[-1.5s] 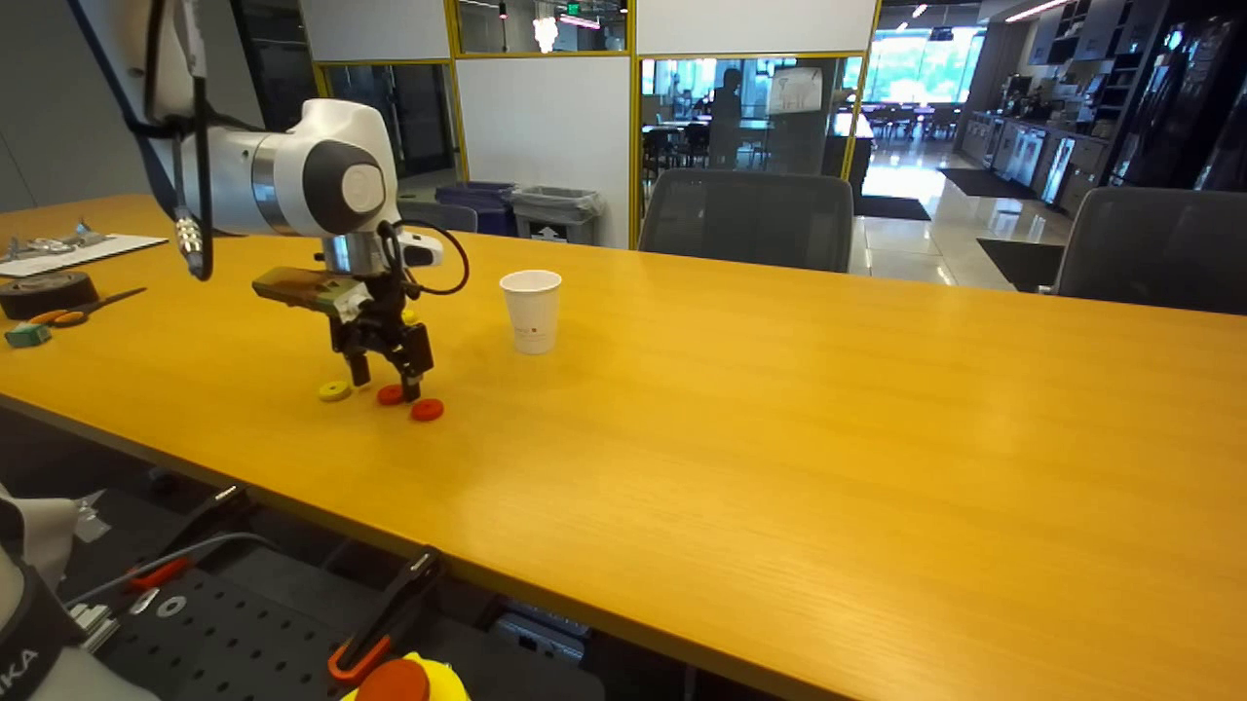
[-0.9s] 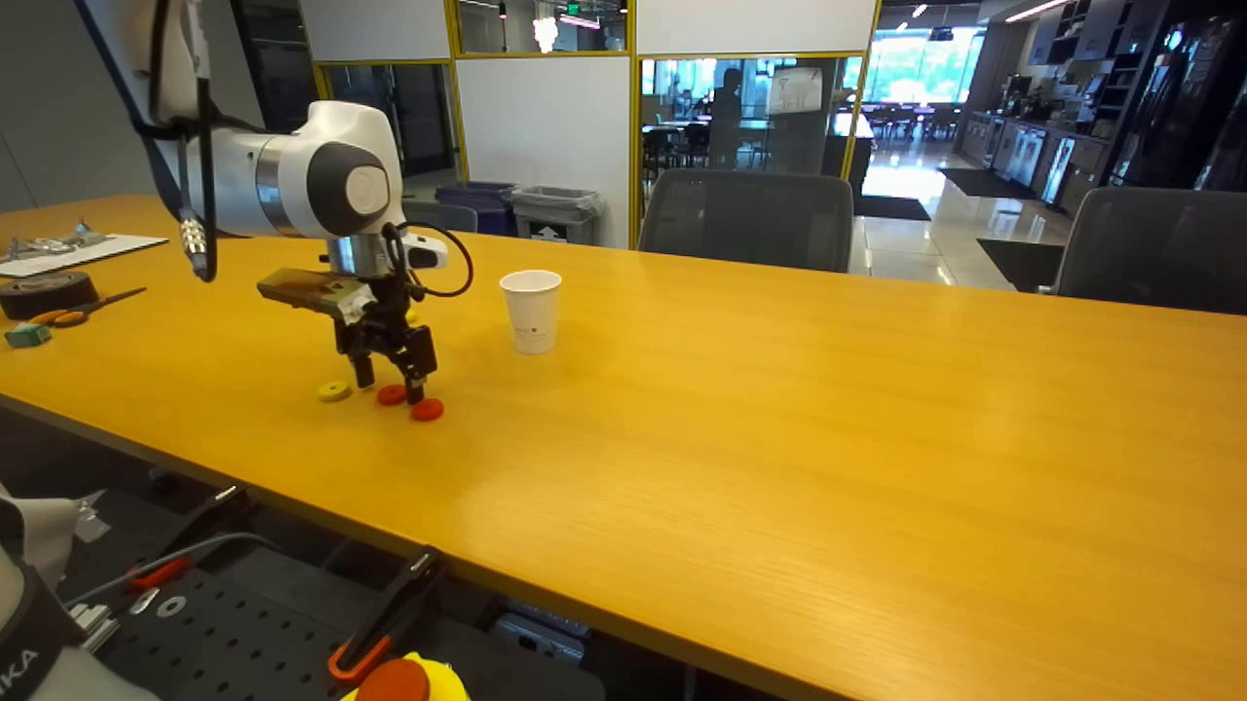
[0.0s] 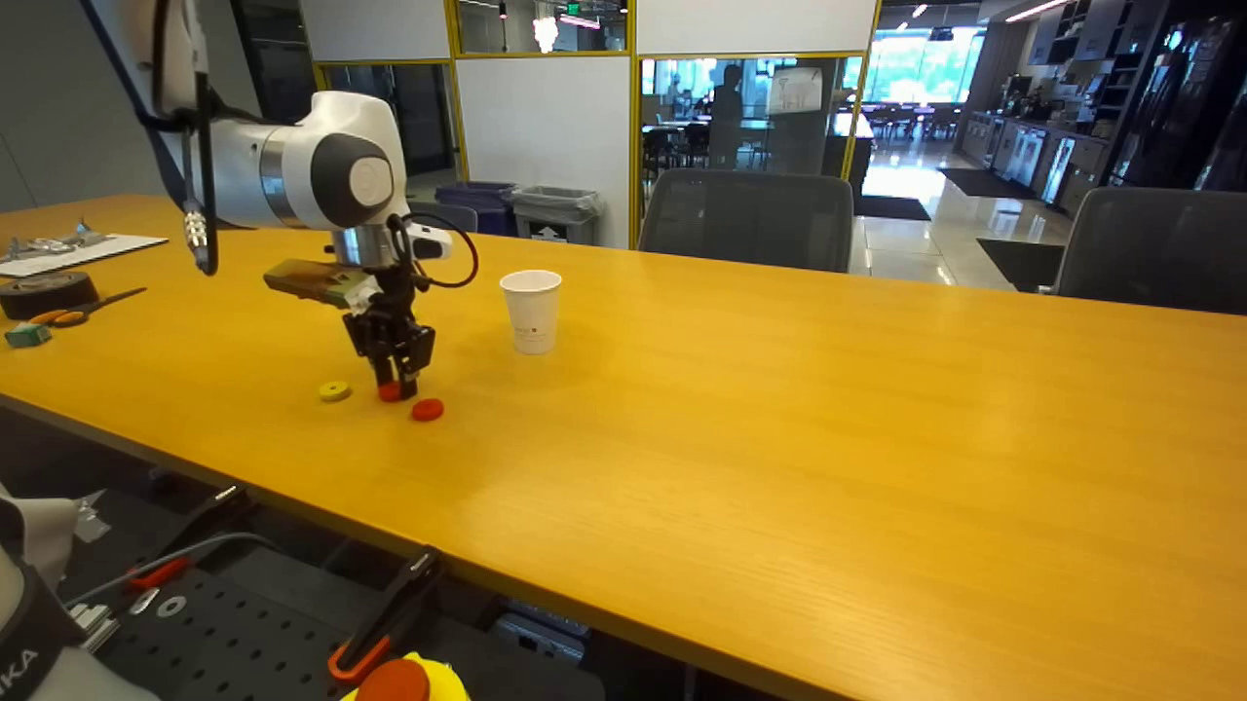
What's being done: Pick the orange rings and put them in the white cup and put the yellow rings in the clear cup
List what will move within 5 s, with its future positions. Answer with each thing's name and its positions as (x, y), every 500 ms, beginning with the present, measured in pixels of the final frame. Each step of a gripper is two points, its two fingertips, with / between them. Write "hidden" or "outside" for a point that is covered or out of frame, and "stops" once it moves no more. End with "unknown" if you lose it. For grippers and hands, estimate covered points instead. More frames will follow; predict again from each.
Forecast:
orange ring: (394, 391) (435, 343) (476, 294) (509, 255) hidden hidden hidden hidden hidden hidden hidden
gripper: (408, 393)/(387, 387) (452, 328)/(432, 322) (504, 259)/(483, 255) (527, 262)/(507, 258) (550, 274)/(528, 269) (552, 271)/(507, 263) (476, 282)/(431, 275) (408, 324)/(363, 313) (380, 364)/(334, 350) (357, 374)/(312, 360) (345, 387)/(301, 372)

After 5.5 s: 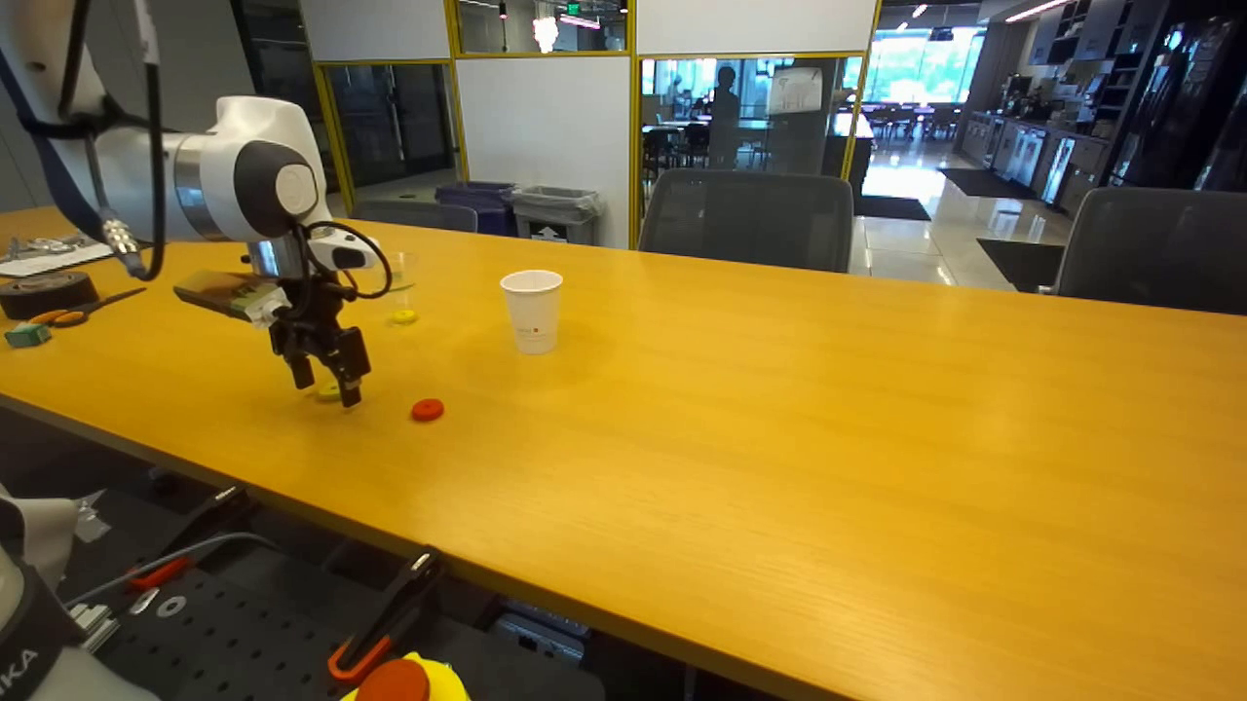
yellow ring: (333, 391) (332, 391) (332, 391) (343, 382) (373, 332) (389, 262) (381, 238) (391, 268) (397, 288) (401, 299) (405, 310)
gripper: (351, 402)/(307, 386) (358, 399)/(315, 383) (353, 399)/(322, 388) (351, 396)/(332, 389) (386, 334)/(367, 329) (403, 260)/(383, 259) (391, 237)/(371, 237) (394, 245)/(375, 245) (414, 244)/(376, 244) (419, 236)/(375, 238) (421, 280)/(376, 281)

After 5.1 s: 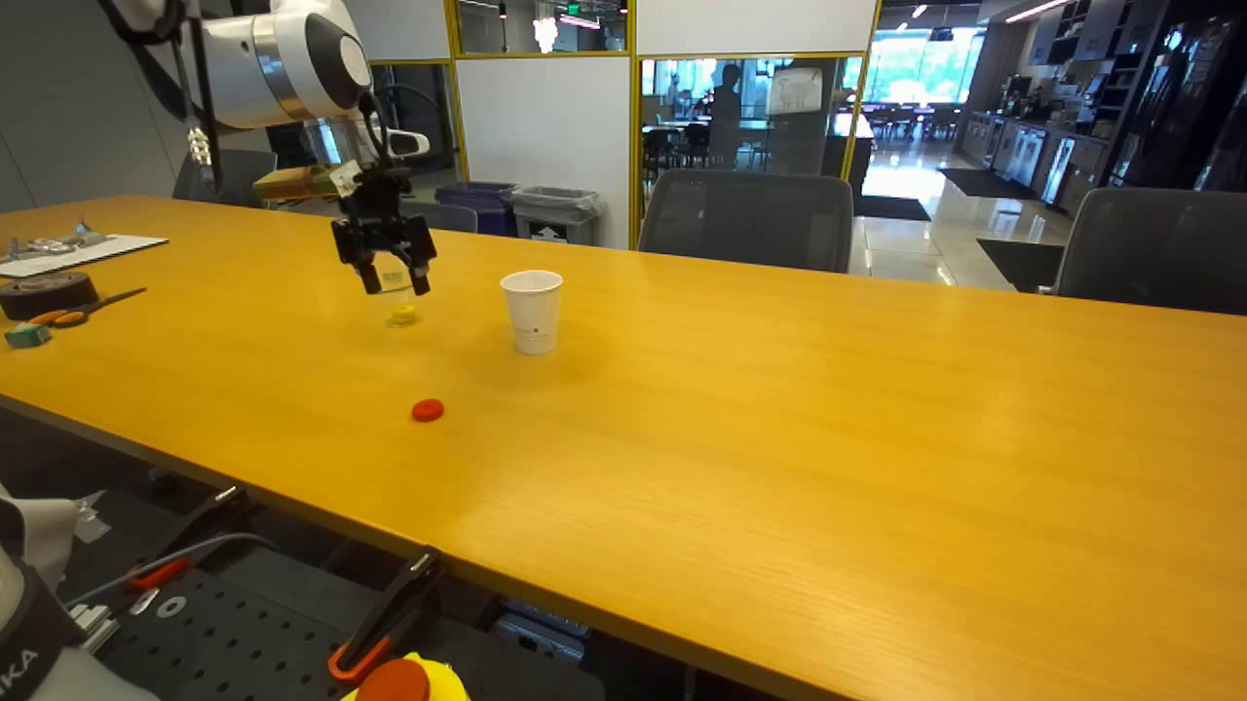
orange ring: (427, 409) (427, 409) (427, 409) (427, 409) (427, 409) (427, 409) (430, 404) (451, 363) (483, 296) hidden hidden
gripper: (422, 290)/(377, 290) (436, 349)/(393, 339) (455, 374)/(416, 359) (441, 408)/(404, 387) (440, 418)/(404, 394) (444, 418)/(412, 394) (441, 414)/(425, 402) (463, 373)/(446, 362) (503, 281)/(485, 275) (527, 263)/(509, 258) (545, 275)/(524, 270)

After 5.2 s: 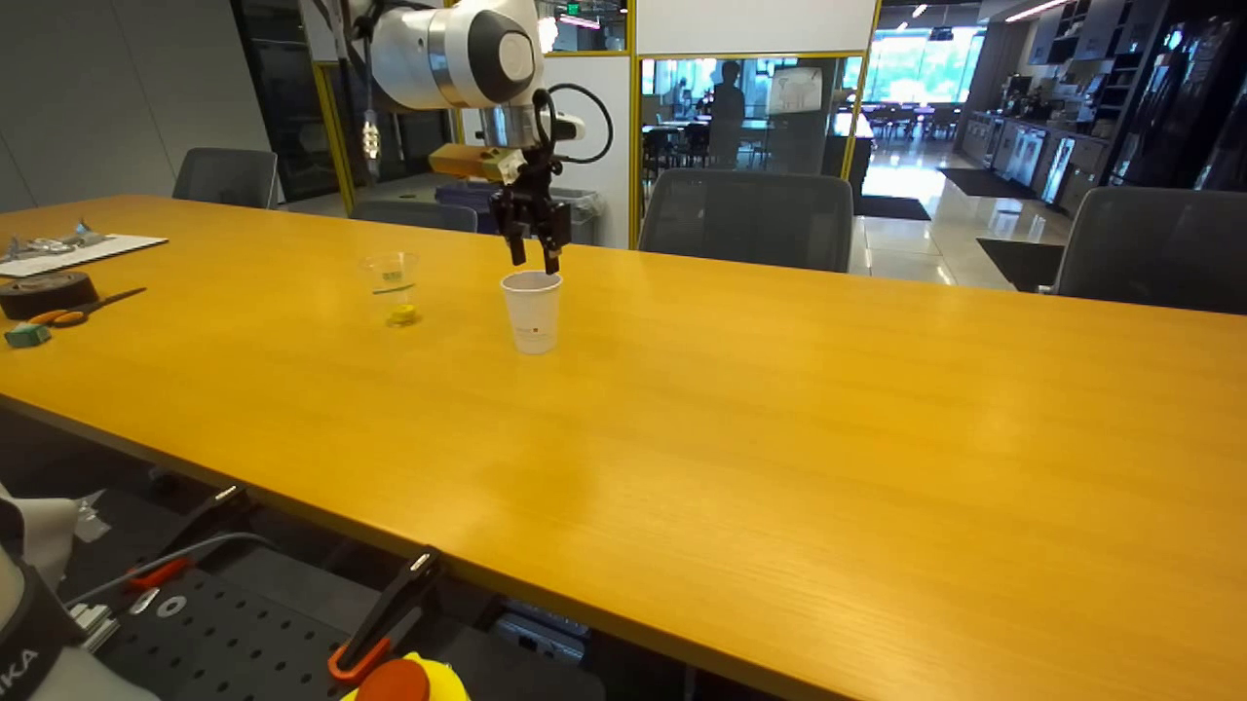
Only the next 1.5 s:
gripper: (551, 272)/(521, 265) (540, 251)/(496, 244) (486, 219)/(428, 216) (428, 179)/(353, 180)

